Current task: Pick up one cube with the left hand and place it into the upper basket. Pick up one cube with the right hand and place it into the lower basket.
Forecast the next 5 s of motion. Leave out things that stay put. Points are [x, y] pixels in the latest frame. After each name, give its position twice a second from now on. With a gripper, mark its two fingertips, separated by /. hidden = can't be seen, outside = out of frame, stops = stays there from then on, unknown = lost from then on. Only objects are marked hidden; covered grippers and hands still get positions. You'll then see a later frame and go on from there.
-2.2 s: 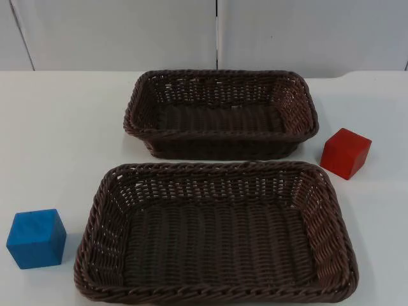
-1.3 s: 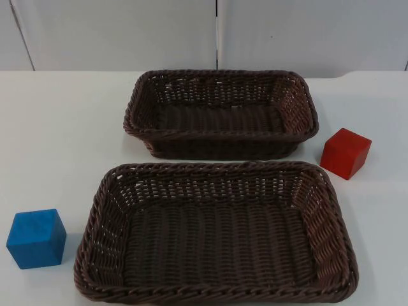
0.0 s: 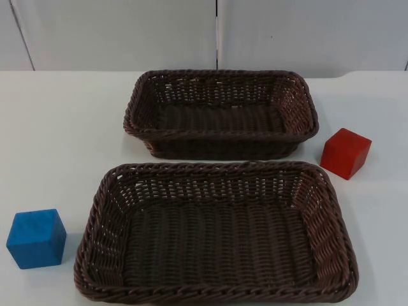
blue cube: [36, 239] [36, 239] [36, 239] [36, 239] [36, 239] [36, 239] [36, 239] [31, 240] [21, 227] [10, 165] hidden
left gripper: outside outside outside [4, 161]/[0, 171] [25, 176]/[0, 186] [47, 192]/[0, 201] [66, 211]/[0, 220] [62, 237]/[0, 244] [50, 229]/[0, 234] [38, 162]/[0, 169] outside

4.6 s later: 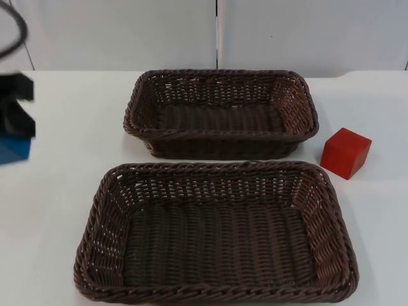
blue cube: [4, 138] hidden hidden hidden hidden [98, 18] [152, 28] [189, 53] [208, 84] [208, 102] [209, 109]
left gripper: [31, 134]/[0, 141] outside outside outside outside [127, 19]/[70, 22] [177, 29]/[129, 31] [211, 53]/[169, 54] [228, 84]/[189, 84] [228, 102]/[189, 100] [229, 107]/[186, 104]

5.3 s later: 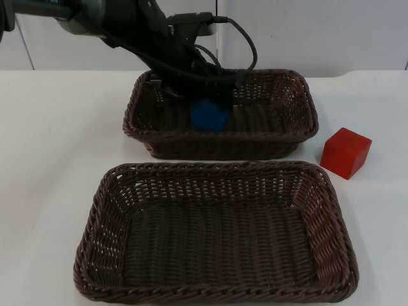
left gripper: [231, 108]/[184, 104] [233, 94]/[181, 90] outside outside outside outside outside outside outside outside outside

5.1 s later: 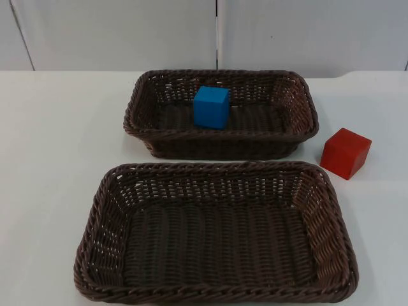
red cube: [346, 154] [346, 154] [346, 154] [346, 154] [346, 154] [346, 154] [346, 154] [346, 154] [351, 145] [375, 96] [394, 41]
right gripper: outside outside outside outside outside outside [338, 156]/[376, 123] [323, 163]/[359, 132] [334, 160]/[364, 133] [361, 111]/[388, 86] [381, 55]/[403, 30]

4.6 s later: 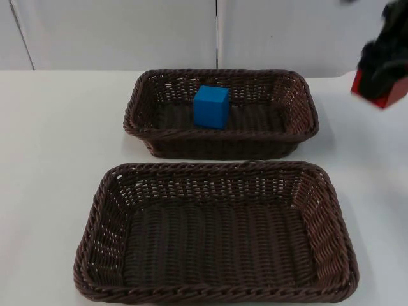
red cube: [382, 79] [397, 31] [385, 43] [313, 91] [254, 134] [234, 173] [229, 209] [224, 240] [222, 246] stops
right gripper: [368, 94]/[397, 68] [384, 45]/[405, 20] [371, 60]/[397, 32] [300, 110]/[330, 79] [243, 154]/[270, 121] [224, 193]/[249, 161] [219, 229]/[244, 197] [213, 258]/[241, 225] [198, 208]/[241, 165] [200, 79]/[252, 49] [225, 9]/[274, 0]

